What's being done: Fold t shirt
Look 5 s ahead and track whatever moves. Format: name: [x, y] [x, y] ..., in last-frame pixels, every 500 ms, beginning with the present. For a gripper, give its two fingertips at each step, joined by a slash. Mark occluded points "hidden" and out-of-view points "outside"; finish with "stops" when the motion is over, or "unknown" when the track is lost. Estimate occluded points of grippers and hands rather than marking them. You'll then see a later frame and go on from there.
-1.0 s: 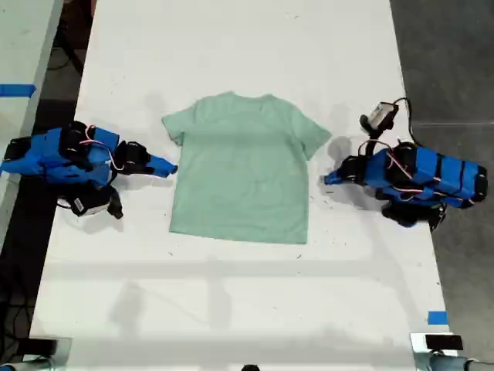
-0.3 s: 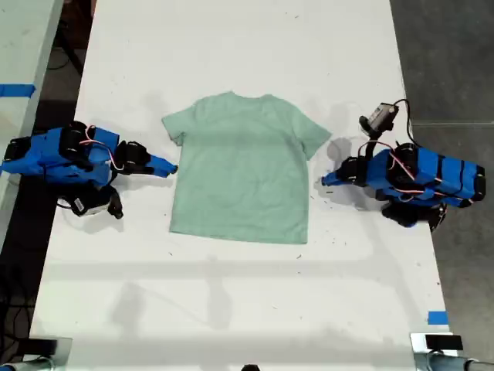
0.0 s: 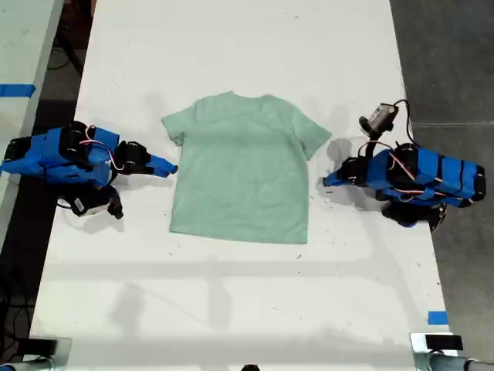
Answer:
robot's right gripper: [328, 182]/[330, 183] [334, 154]/[340, 156] [331, 129]/[341, 132] [326, 128]/[327, 129] [265, 132]/[267, 132] [292, 117]/[293, 117] [331, 158]/[331, 158] [332, 165]/[333, 165] stops

